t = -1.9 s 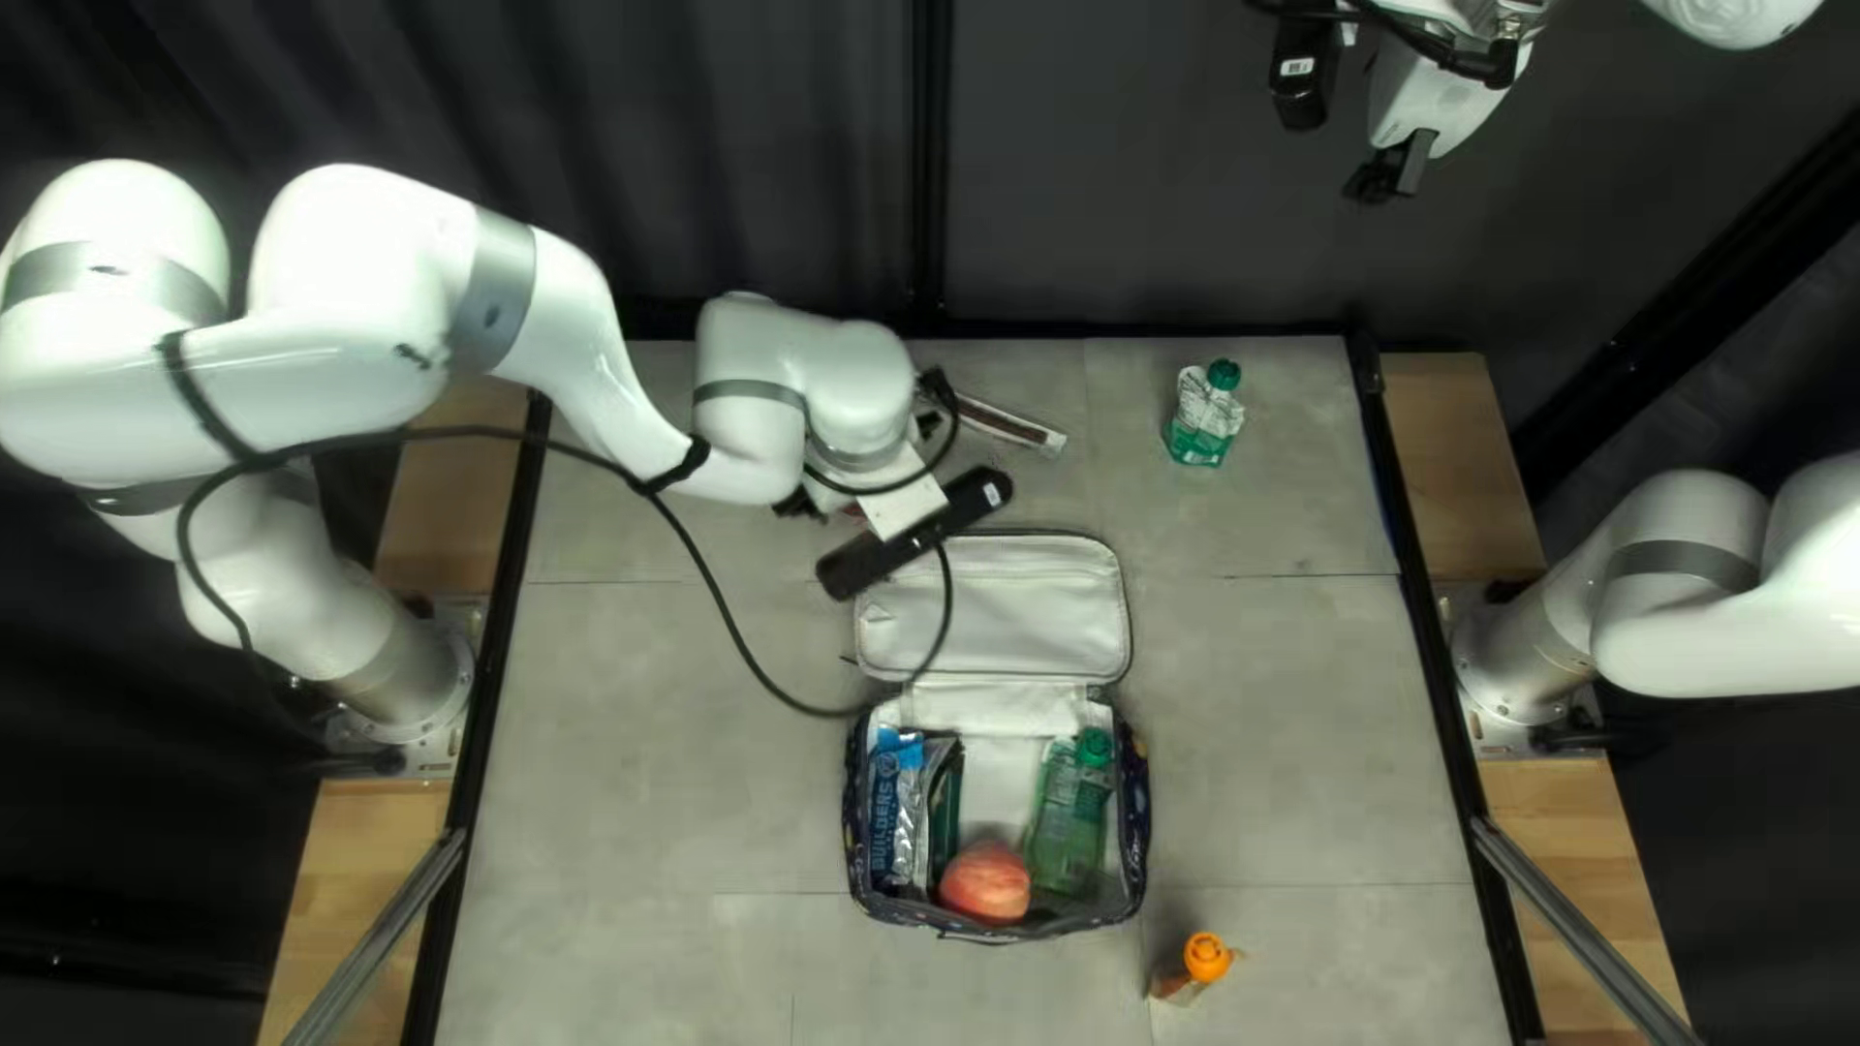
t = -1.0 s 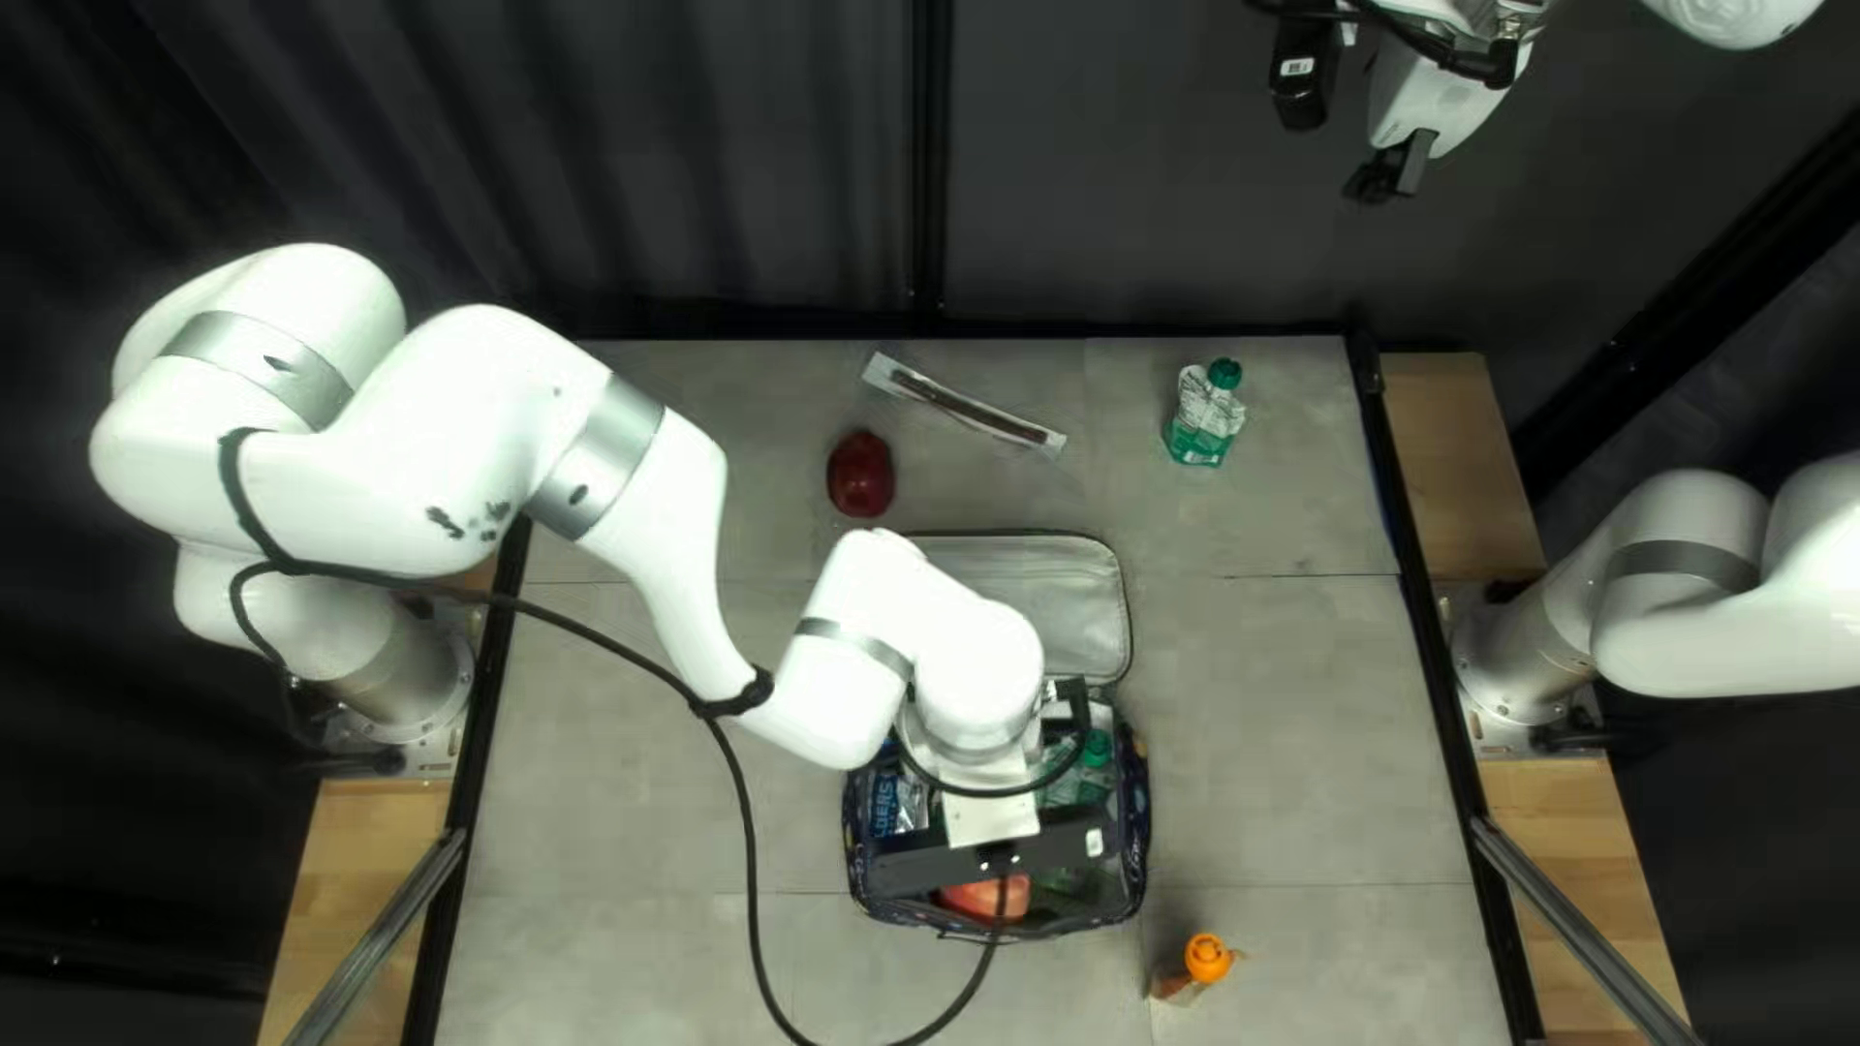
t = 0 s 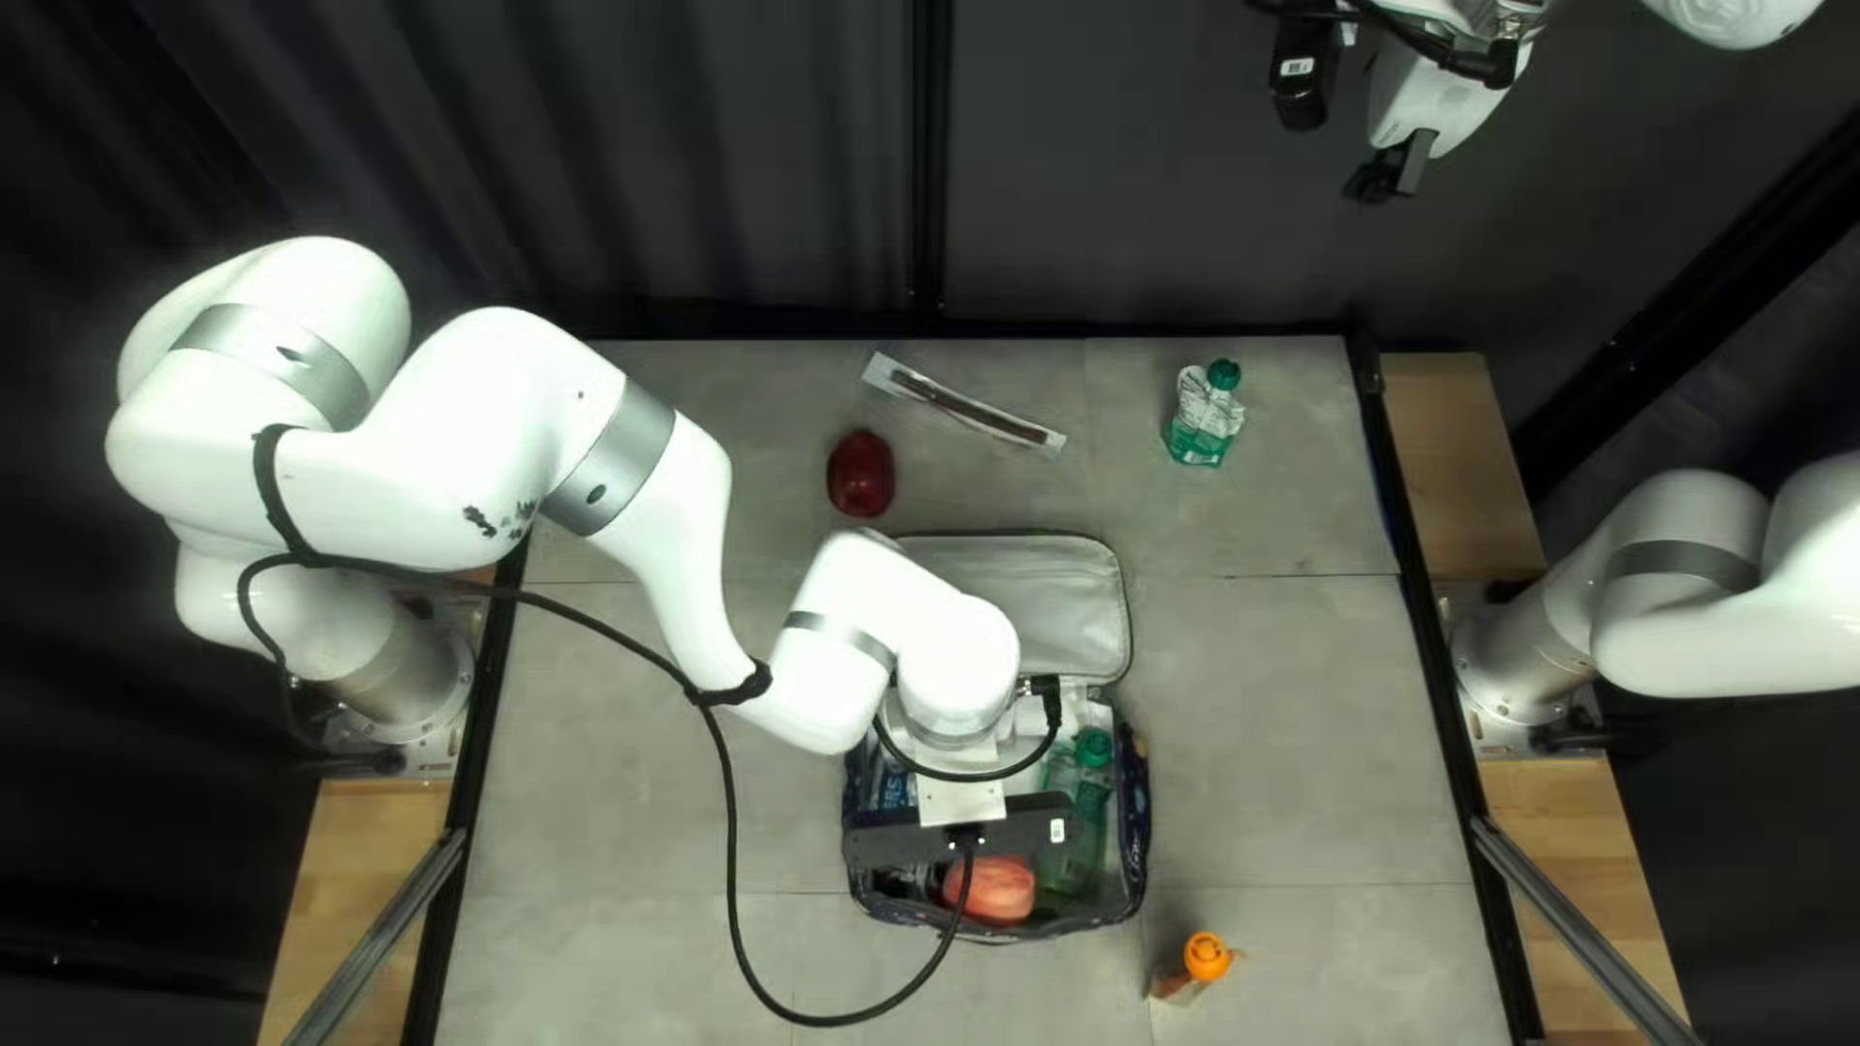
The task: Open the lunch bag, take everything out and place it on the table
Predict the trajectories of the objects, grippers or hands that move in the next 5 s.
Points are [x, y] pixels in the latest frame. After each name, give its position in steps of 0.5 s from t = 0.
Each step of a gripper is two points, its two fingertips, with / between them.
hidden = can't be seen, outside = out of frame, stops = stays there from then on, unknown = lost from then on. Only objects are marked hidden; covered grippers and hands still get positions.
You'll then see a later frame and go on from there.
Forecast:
black wrapped snack stick: [939, 819] [942, 819] [946, 819] [947, 819] [947, 819] [946, 797] [936, 758] [848, 748] [815, 786] [786, 851] [756, 916]
peach: [991, 883] [995, 881] [998, 878] [1001, 877] [1003, 877] [995, 868] [989, 851] stops
left gripper: [921, 817]/[968, 814] [910, 791]/[959, 783] [900, 766]/[951, 753] [906, 776]/[955, 764] [924, 811]/[968, 802] [929, 787]/[958, 781] [925, 746]/[942, 743] [834, 736]/[851, 731] [803, 772]/[820, 766] [777, 831]/[795, 828] [750, 890]/[768, 891]

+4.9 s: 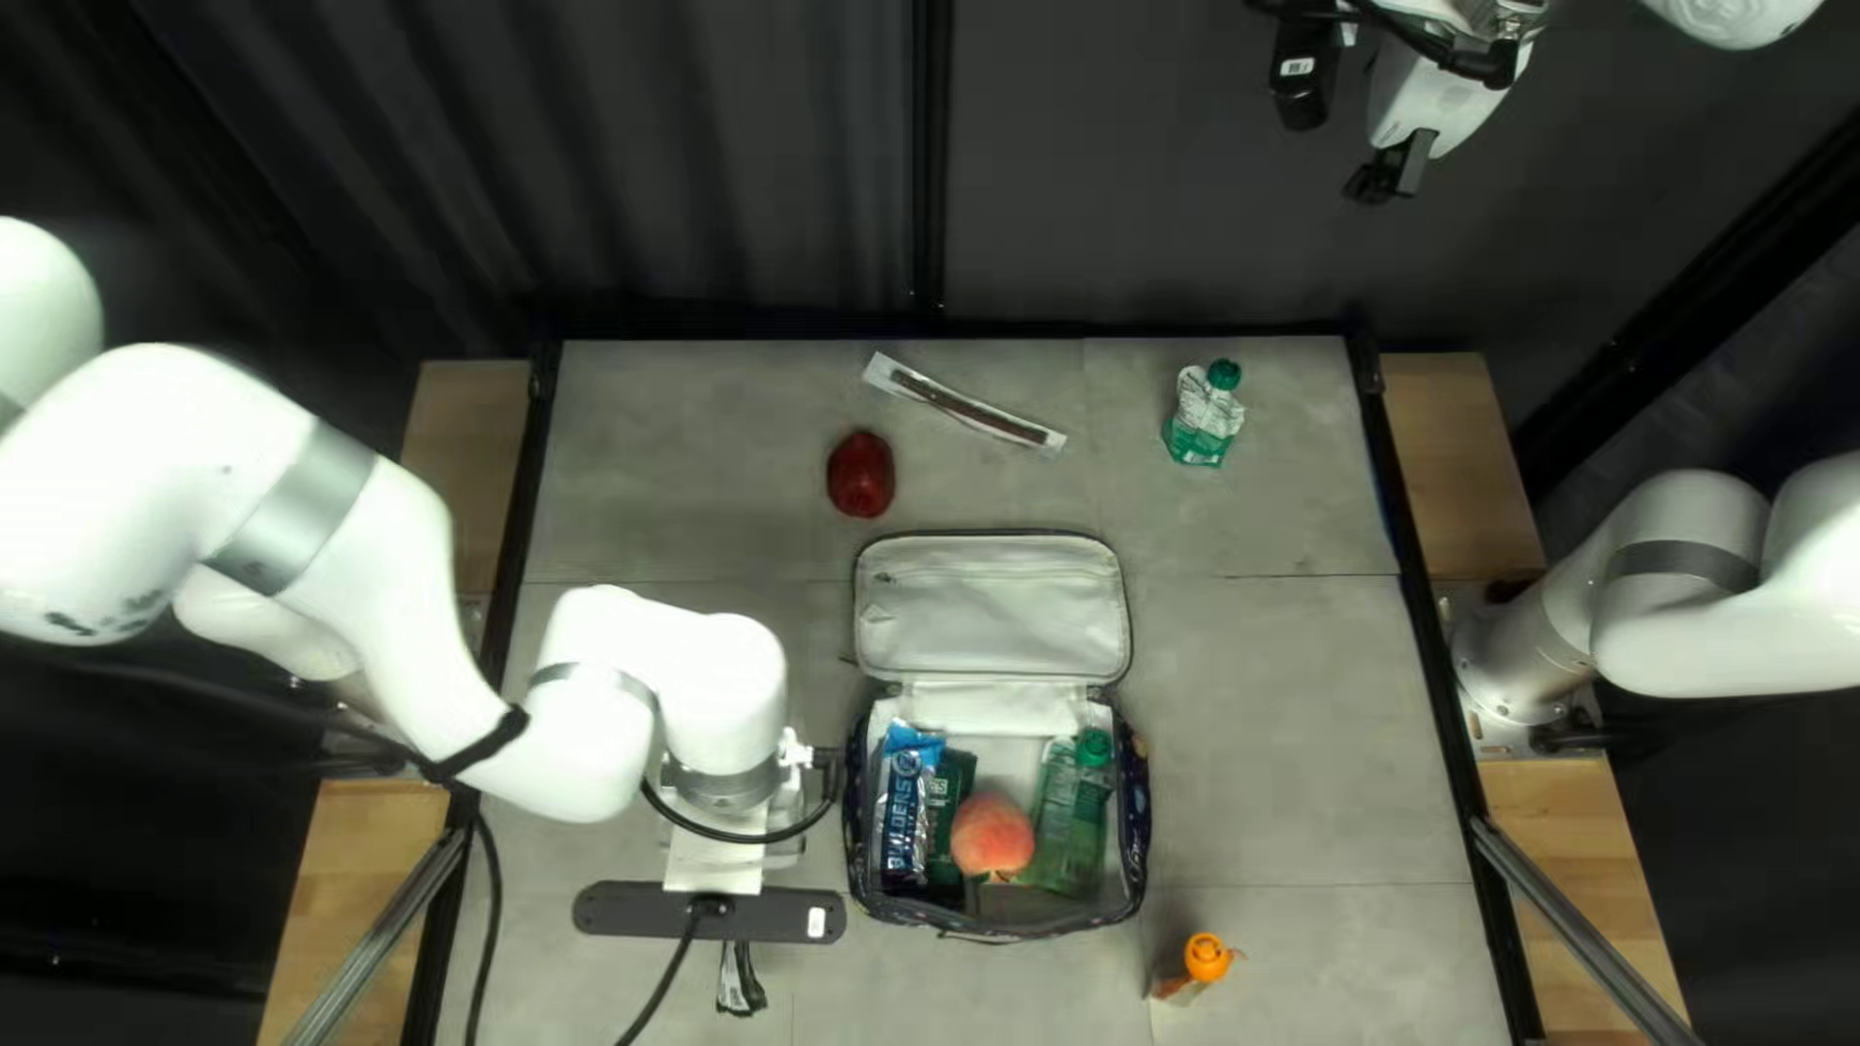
left gripper: [750, 886]/[767, 886] [753, 911]/[770, 914] [737, 864]/[786, 872] [798, 818]/[854, 829] [903, 811]/[961, 826] [942, 834]/[1000, 847] [913, 839]/[972, 848] [891, 833]/[949, 841] [892, 826]/[935, 832] [899, 819]/[924, 822] [901, 777]/[921, 780]

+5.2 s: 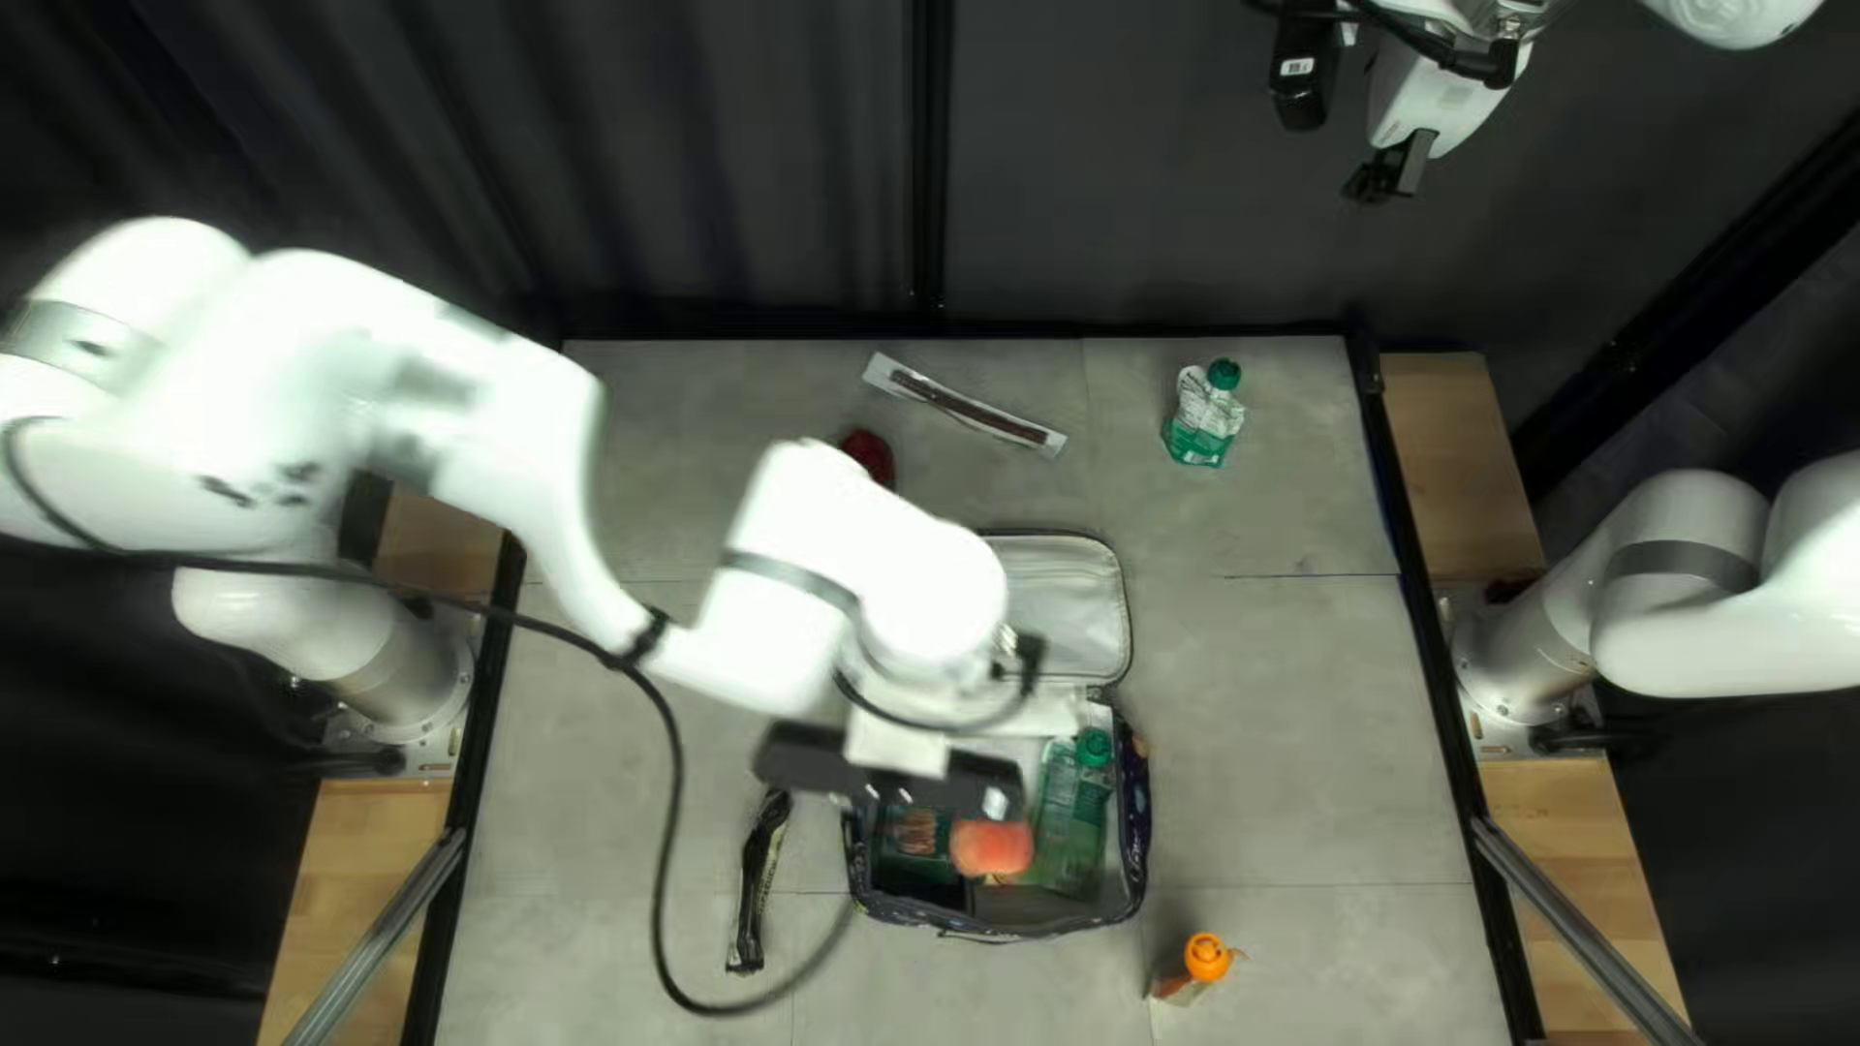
blue snack bar: hidden [742, 550] [687, 498] [651, 439] stops
left gripper: [901, 744]/[921, 747] [736, 556]/[756, 558] [684, 501]/[704, 502] [644, 449]/[664, 449] [639, 442]/[660, 442] [625, 442]/[674, 439] [613, 436]/[677, 433] [744, 529]/[812, 531] [835, 672]/[908, 670] [901, 798]/[972, 797] [926, 865]/[995, 869]

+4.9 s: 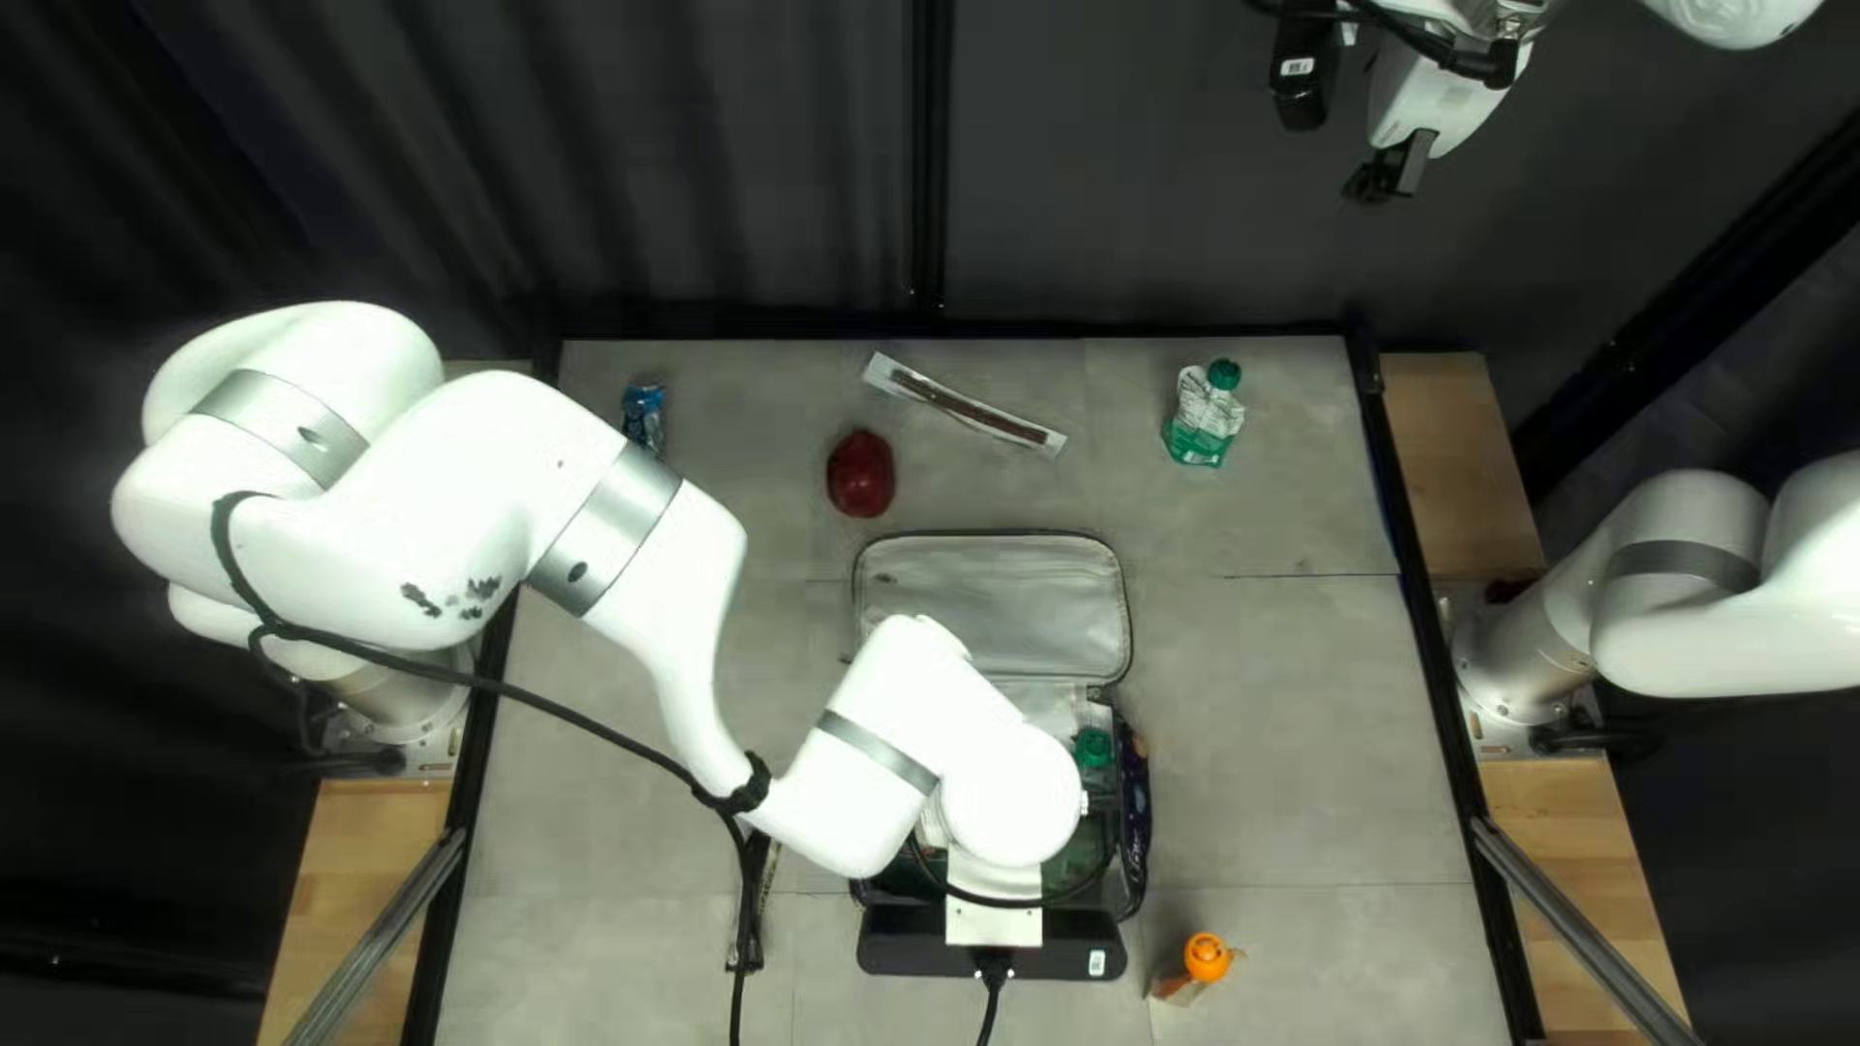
left gripper: [936, 875]/[1006, 877] [894, 835]/[964, 841] [759, 622]/[831, 625] [660, 476]/[730, 461] [598, 382]/[650, 359] [624, 397]/[656, 363] [571, 318]/[589, 290] [518, 243]/[528, 222] [484, 210]/[497, 193] [467, 219]/[482, 205] [450, 228]/[467, 216]
right gripper: [1348, 192]/[1375, 201] [1348, 192]/[1375, 201] [1348, 192]/[1375, 201] [1348, 192]/[1375, 201] [1348, 192]/[1375, 201] [1348, 192]/[1375, 201] [1348, 192]/[1375, 201] [1346, 209]/[1374, 219] [1314, 301]/[1347, 328] [1243, 458]/[1284, 525] [1171, 614]/[1222, 721]

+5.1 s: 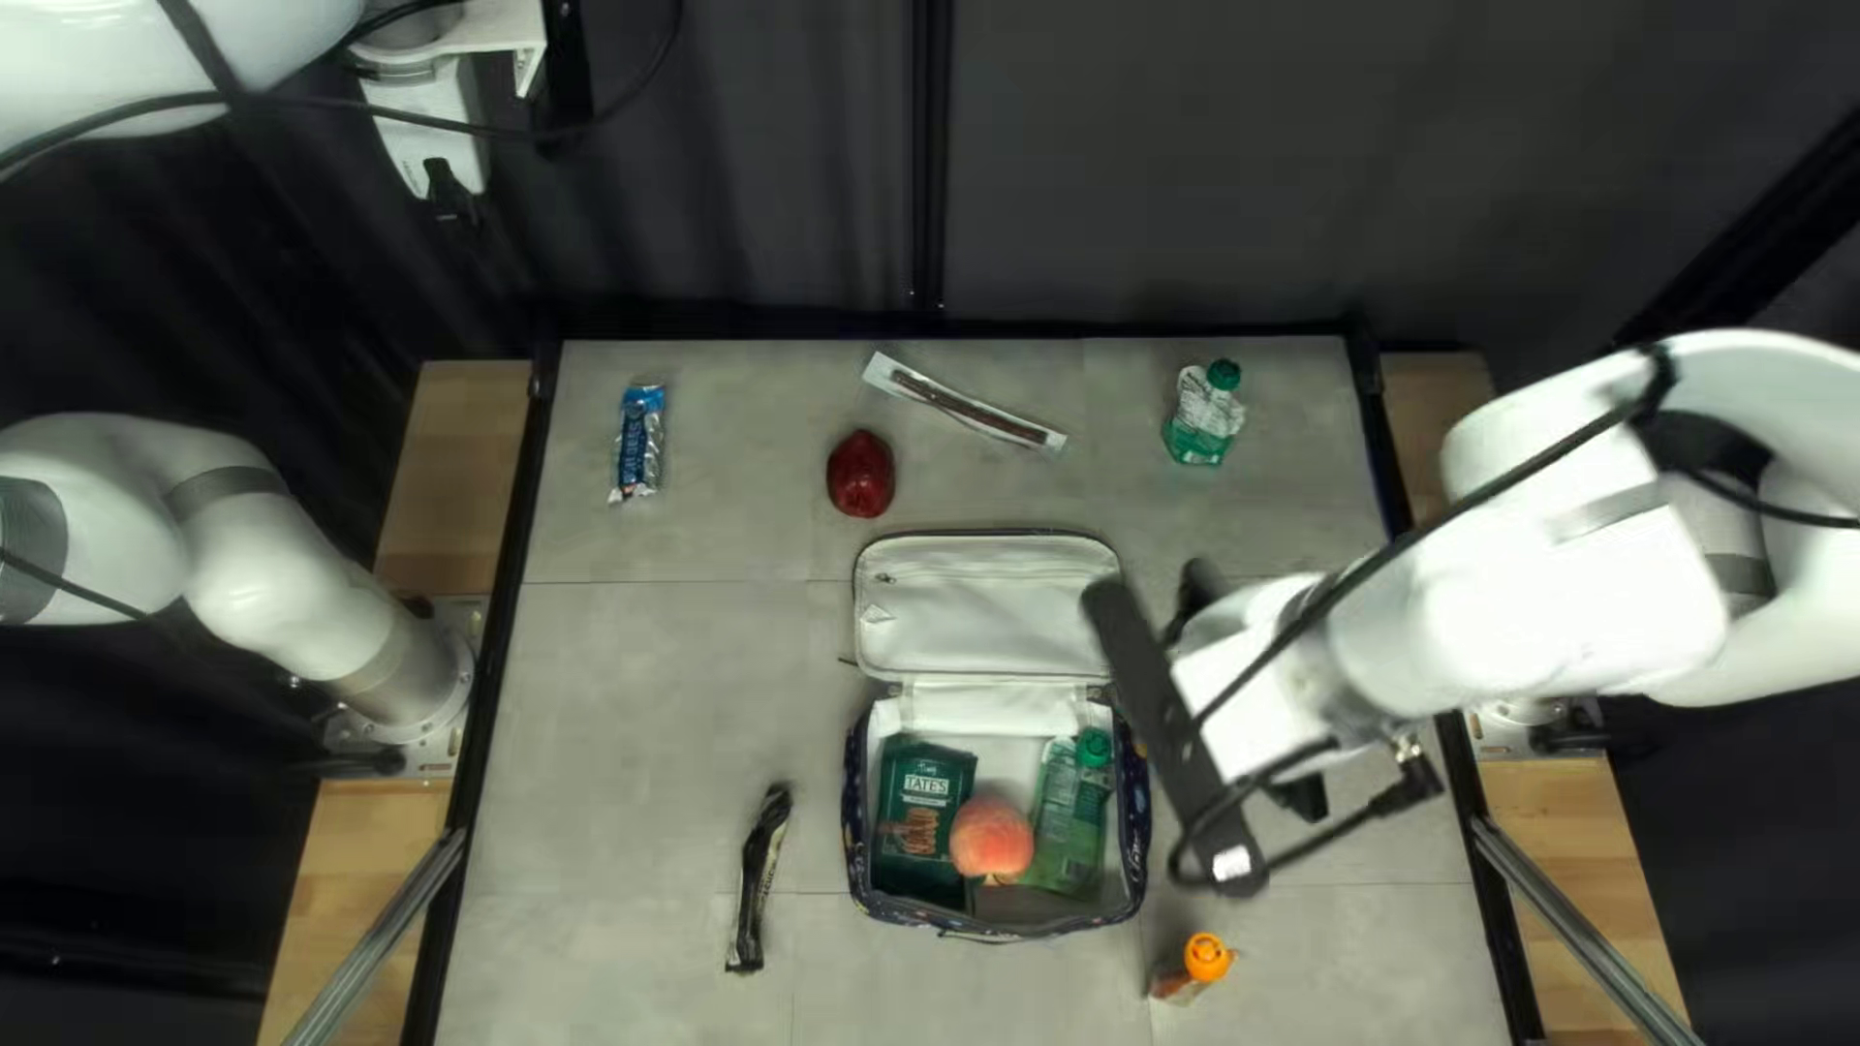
right gripper: [1160, 639]/[1212, 752] [1095, 692]/[1175, 786] [1006, 784]/[1101, 860] [967, 810]/[1068, 852] [951, 827]/[1051, 851] [945, 831]/[1027, 846] [945, 810]/[1026, 827] [1024, 741]/[1101, 771] [1173, 700]/[1251, 727] [1237, 693]/[1315, 715] [1249, 693]/[1330, 712]

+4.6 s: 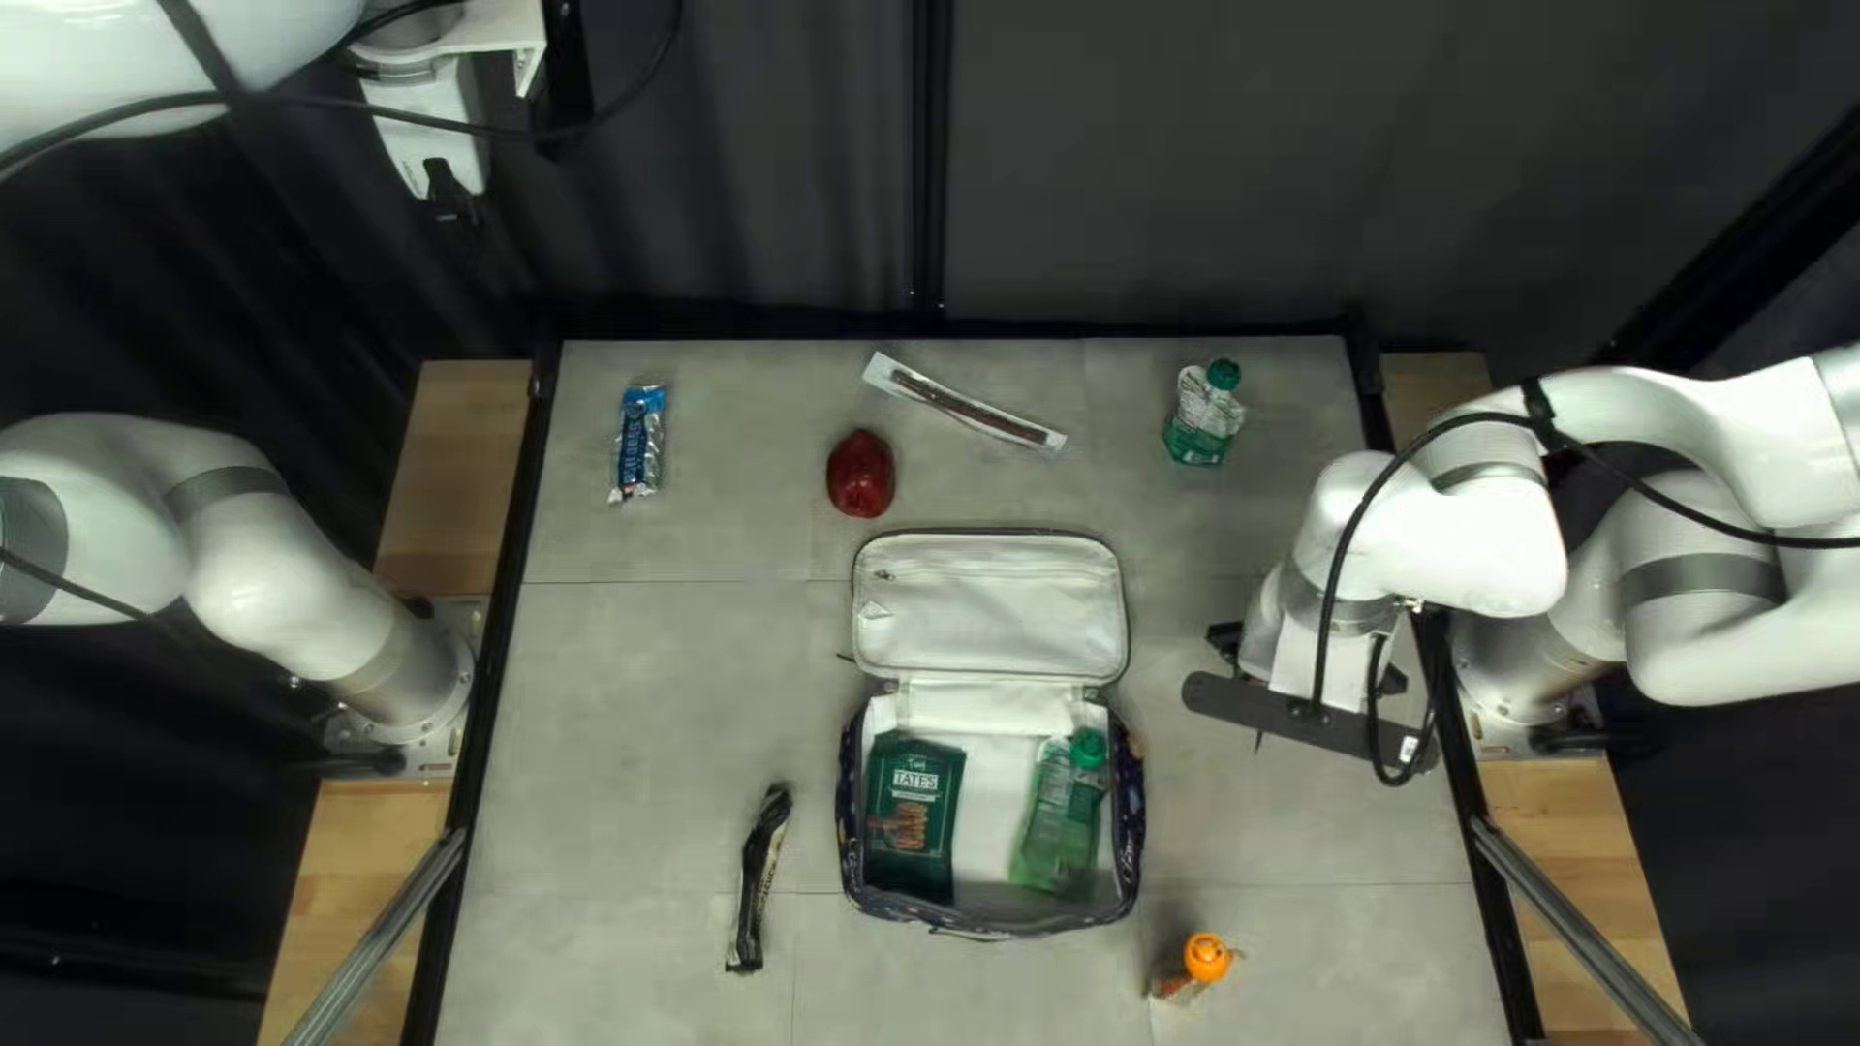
right gripper: [1253, 692]/[1331, 712] [1248, 694]/[1330, 712] [1243, 696]/[1329, 712] [1203, 706]/[1293, 729] [1139, 721]/[1234, 757] [1076, 736]/[1175, 786] [1026, 747]/[1113, 817] [1029, 750]/[1099, 839] [1032, 747]/[1072, 848] [1061, 725]/[1087, 822] [1078, 747]/[1090, 787]

